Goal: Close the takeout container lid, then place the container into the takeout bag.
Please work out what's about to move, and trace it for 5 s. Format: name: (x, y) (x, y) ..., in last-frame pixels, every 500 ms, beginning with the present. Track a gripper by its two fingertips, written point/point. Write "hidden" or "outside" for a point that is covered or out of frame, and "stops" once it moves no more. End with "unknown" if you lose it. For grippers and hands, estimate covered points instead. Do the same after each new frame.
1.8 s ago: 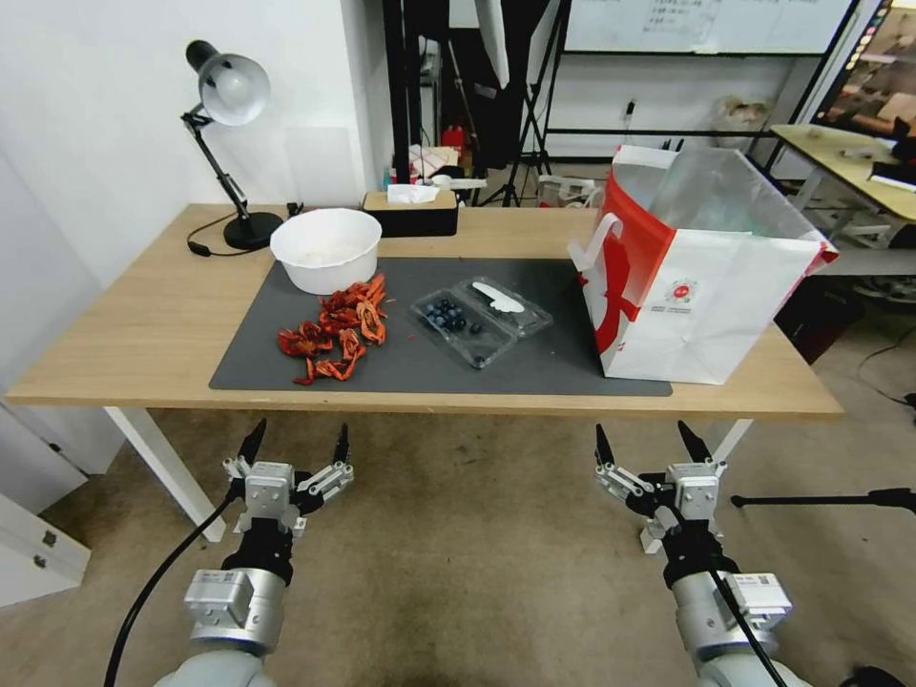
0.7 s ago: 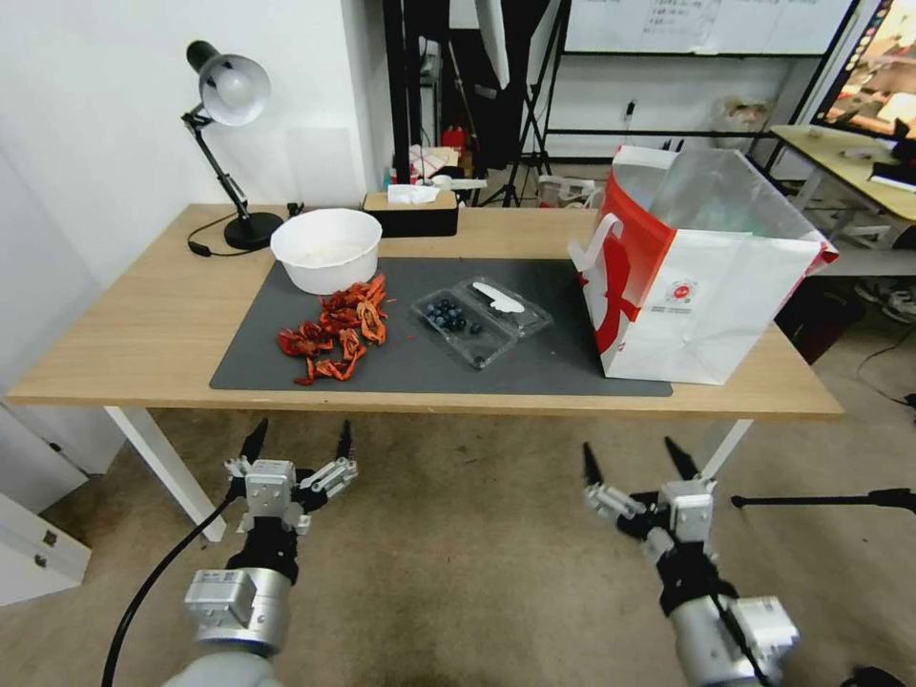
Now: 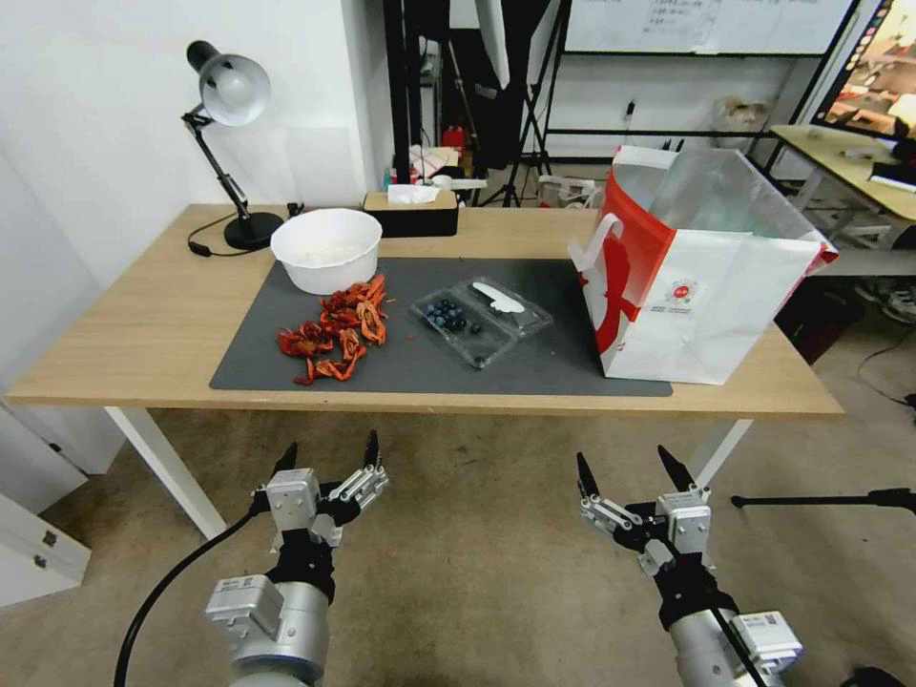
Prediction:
robot's left gripper: (299, 445)/(374, 432) (296, 446)/(371, 435) (306, 441)/(379, 435) (302, 439)/(374, 433) (293, 442)/(366, 435) (287, 448)/(359, 439) (281, 449)/(354, 438) (278, 450)/(351, 439) (275, 453)/(349, 441) (270, 455)/(345, 442) (266, 457)/(341, 443)
robot's right gripper: (657, 448)/(579, 456) (655, 450)/(579, 458) (660, 428)/(583, 437) (636, 374)/(566, 385) (562, 356)/(504, 365) (515, 358)/(461, 368) (496, 364)/(443, 372) (482, 363)/(430, 371) (464, 363)/(413, 373) (449, 357)/(396, 368) (440, 356)/(388, 367)

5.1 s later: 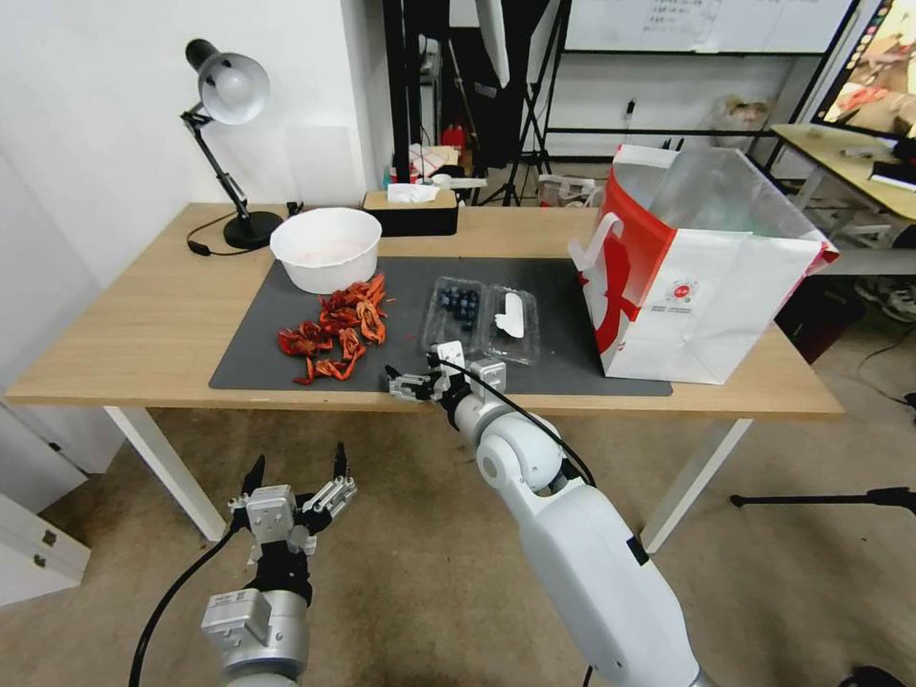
robot's left gripper: (266, 457)/(341, 443) (264, 454)/(340, 440) (273, 447)/(348, 436) (297, 444)/(368, 437) (304, 445)/(375, 439) (301, 445)/(372, 439) (297, 442)/(369, 437) (296, 441)/(368, 436) (292, 445)/(365, 438) stops
robot's right gripper: (439, 356)/(386, 368) (451, 360)/(395, 375) (566, 368)/(497, 384) (657, 438)/(581, 439) (650, 440)/(575, 443) (624, 439)/(551, 445) (557, 400)/(495, 396) (522, 377)/(473, 358) (489, 365)/(455, 329) (489, 366)/(466, 322) (488, 365)/(468, 320)

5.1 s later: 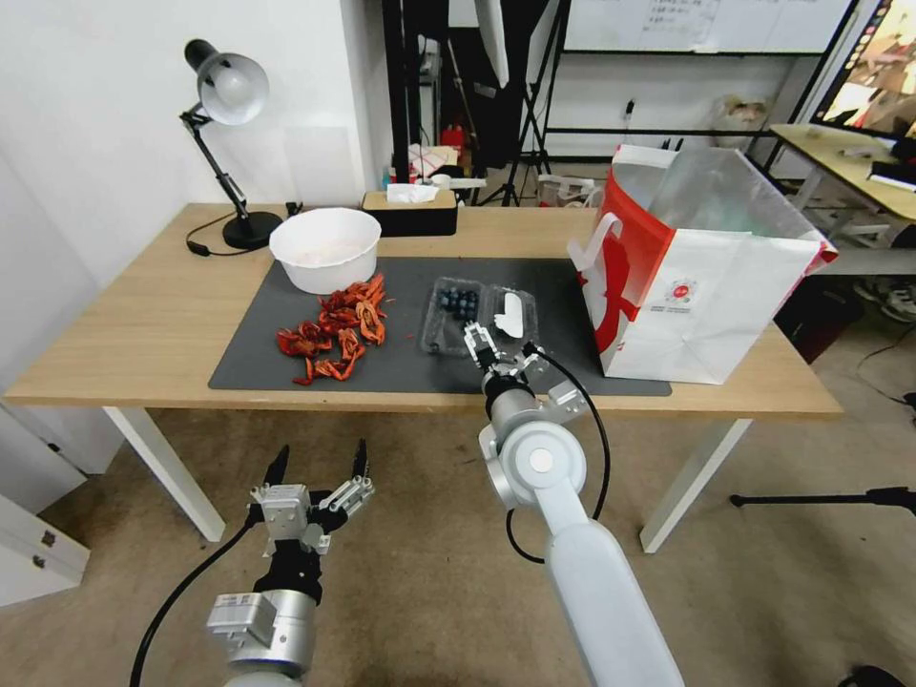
clear plastic clamshell container of blueberries: (479, 321) (479, 318) (479, 318) (479, 317) (483, 312) (484, 308) (481, 306) (459, 305) (451, 302) (445, 299) (441, 298)
robot's right gripper: (488, 365)/(467, 320) (489, 360)/(469, 315) (492, 356)/(473, 310) (496, 351)/(477, 306) (508, 337)/(485, 294) (518, 316)/(485, 278) (522, 303)/(482, 270) (490, 294)/(446, 273) (475, 279)/(430, 265) (459, 273)/(415, 261) (440, 283)/(399, 270)

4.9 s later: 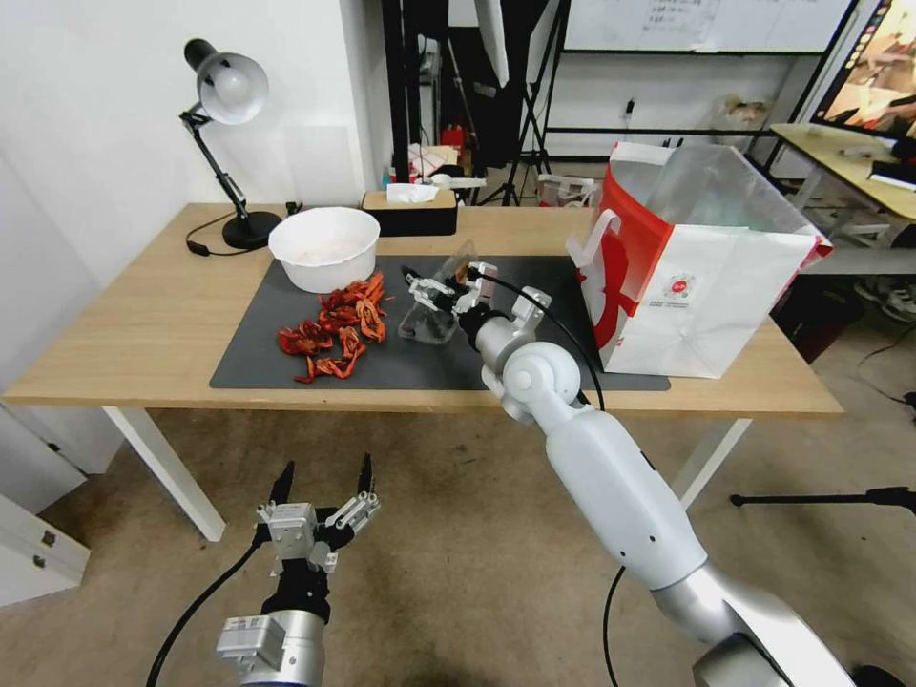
robot's left gripper: (295, 463)/(368, 455) (297, 466)/(369, 458) (299, 466)/(371, 459) (296, 455)/(368, 448) (290, 424)/(359, 414) (300, 363)/(354, 353) (313, 313)/(352, 298) (327, 268)/(360, 248) (344, 270)/(375, 253) (371, 279)/(404, 265) (381, 279)/(416, 267)
robot's right gripper: (445, 281)/(402, 268) (431, 291)/(390, 279) (438, 289)/(402, 284) (430, 292)/(417, 292) (431, 302)/(431, 302) (431, 306)/(431, 306) (431, 306)/(431, 306) (432, 309)/(432, 309) (419, 310)/(418, 310) stops

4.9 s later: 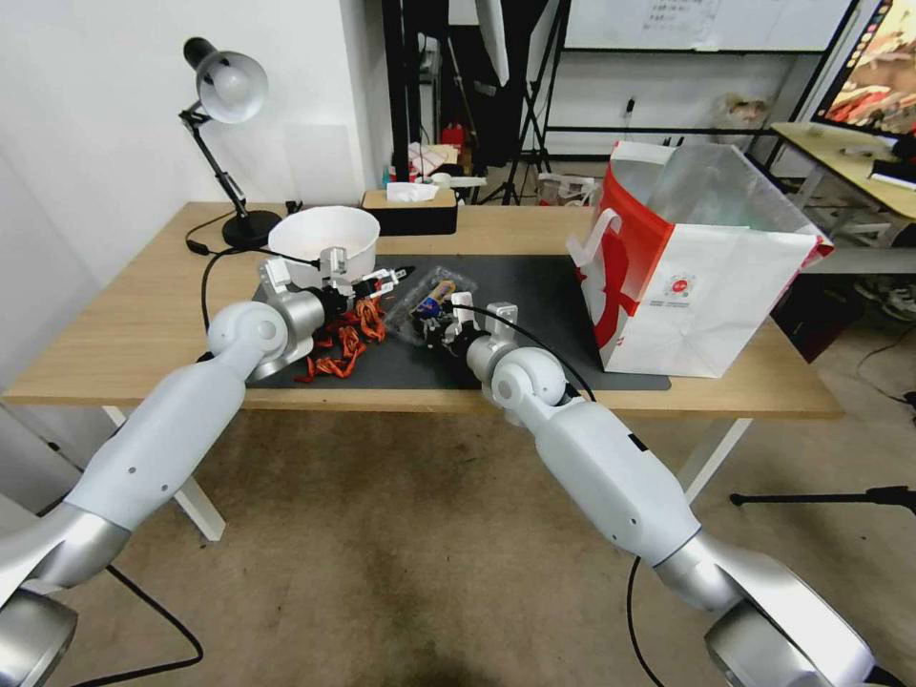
robot's left gripper: (380, 279)/(414, 267) (390, 276)/(425, 266) (401, 282)/(437, 270) (400, 293)/(437, 281) (405, 294)/(442, 283) (410, 300)/(439, 293) (423, 298)/(432, 296) stops
robot's right gripper: (417, 317)/(417, 317) (417, 318)/(417, 318) (417, 321)/(417, 321) (411, 323)/(410, 323) (408, 324)/(408, 324) (407, 324)/(407, 324) (407, 326)/(406, 326) (406, 324)/(406, 324) (432, 310)/(432, 310) (497, 317)/(471, 324) (574, 367)/(515, 380)

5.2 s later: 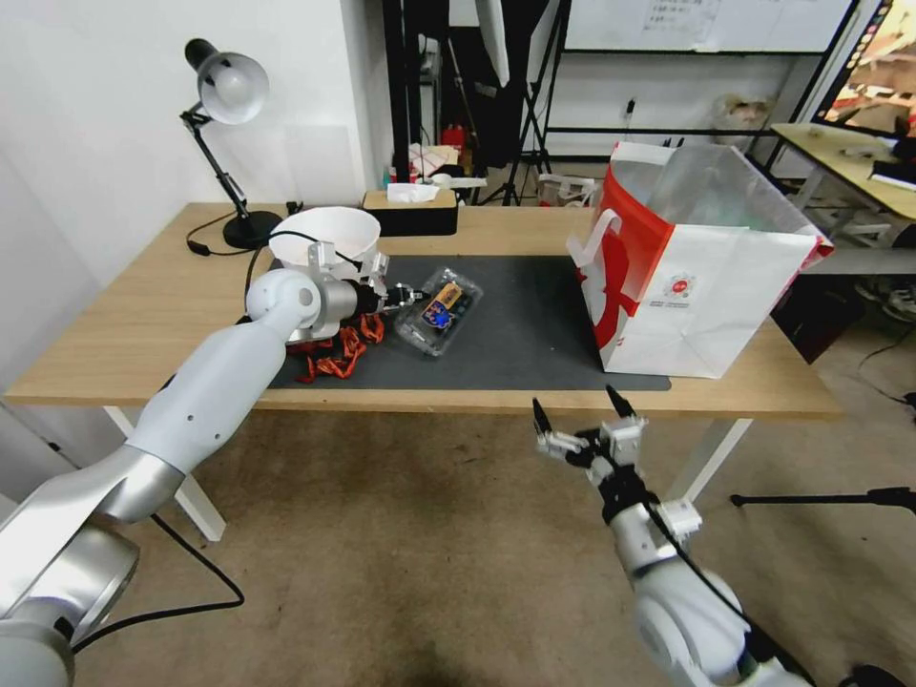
clear plastic clamshell container of blueberries: (438, 311) (444, 268) (489, 202) (577, 144) (675, 93) (737, 89) (741, 125) (734, 145) hidden hidden hidden
robot's left gripper: (428, 296)/(429, 296) (437, 248)/(437, 248) (484, 172)/(484, 172) (551, 104)/(551, 104) (666, 47)/(666, 47) (743, 38)/(743, 38) (740, 88)/(740, 88) (726, 116)/(738, 117) (631, 97)/(690, 101) (471, 152)/(535, 170) (326, 264)/(390, 281)
robot's right gripper: (594, 380)/(532, 392) (603, 421)/(539, 431) (599, 424)/(535, 434) (595, 433)/(531, 444) (594, 436)/(530, 447) (592, 440)/(529, 451) (590, 440)/(527, 450) (587, 439)/(524, 450) (582, 437)/(520, 448) (589, 438)/(526, 449) (596, 428)/(531, 438)

